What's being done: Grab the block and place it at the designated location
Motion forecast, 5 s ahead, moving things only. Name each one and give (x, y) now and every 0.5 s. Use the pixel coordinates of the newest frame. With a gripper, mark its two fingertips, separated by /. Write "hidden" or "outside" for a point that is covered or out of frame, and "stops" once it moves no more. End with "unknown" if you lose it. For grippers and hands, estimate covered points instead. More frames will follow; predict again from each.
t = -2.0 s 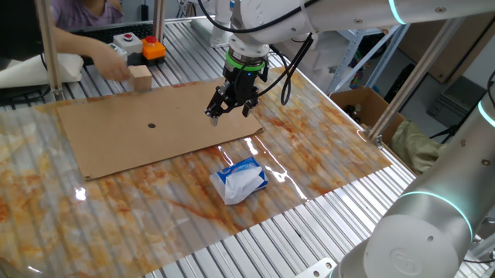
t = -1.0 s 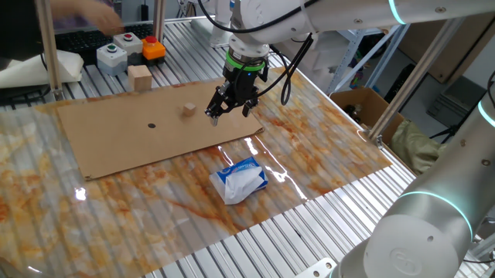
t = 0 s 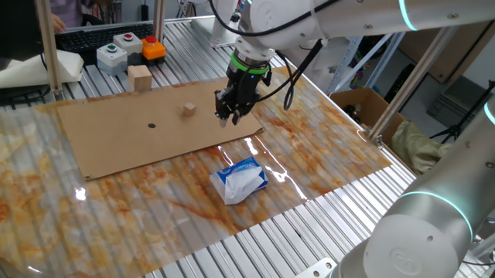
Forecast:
gripper: (221, 125)/(233, 123) (225, 126)/(231, 125) (225, 128)/(231, 127) (226, 122)/(226, 122) (220, 115)/(220, 115) (214, 108)/(214, 108) (212, 101)/(212, 101) stops

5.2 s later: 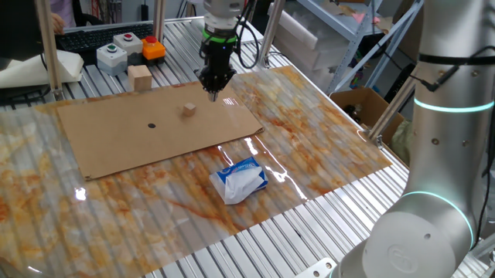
gripper: (212, 101)/(212, 101) (212, 101)/(212, 101) (212, 101)/(212, 101) (212, 102)/(212, 102) (201, 102)/(211, 101) (197, 104)/(213, 101) (198, 105)/(215, 102) stops

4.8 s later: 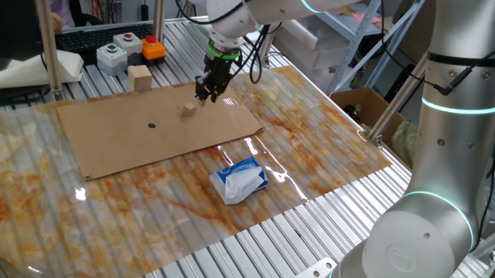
gripper: (202, 106)/(212, 102) (202, 106)/(212, 102) (197, 105)/(217, 98) (187, 96)/(213, 89) (181, 96)/(207, 91) (180, 100)/(206, 94) (180, 106)/(204, 100) (179, 110)/(200, 106) (180, 111)/(200, 107) (184, 112)/(194, 110) (184, 112)/(193, 110)

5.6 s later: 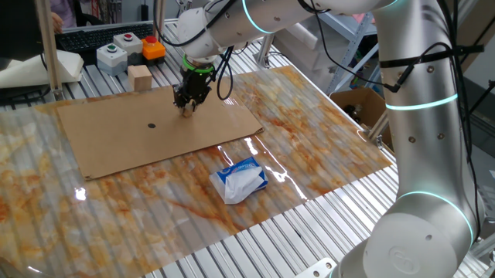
small wooden block: (187, 110) (183, 112) (178, 114) (175, 115) (171, 118) (167, 122) (164, 124) stops
gripper: (182, 112)/(192, 110) (178, 113)/(188, 111) (174, 115)/(183, 113) (170, 117)/(180, 116) (165, 120)/(175, 119) (162, 123)/(173, 122) (158, 125)/(169, 124) (156, 125)/(166, 125) stops

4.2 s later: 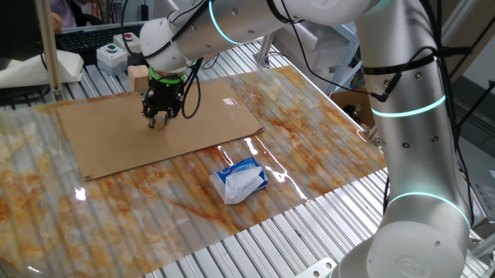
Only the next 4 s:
gripper: (153, 124)/(164, 124) (154, 123)/(165, 123) (154, 122)/(165, 122) (154, 123)/(166, 122) (155, 123)/(165, 122) (152, 123)/(163, 123) (147, 124)/(158, 123) (148, 124)/(159, 123) (142, 120)/(165, 119)

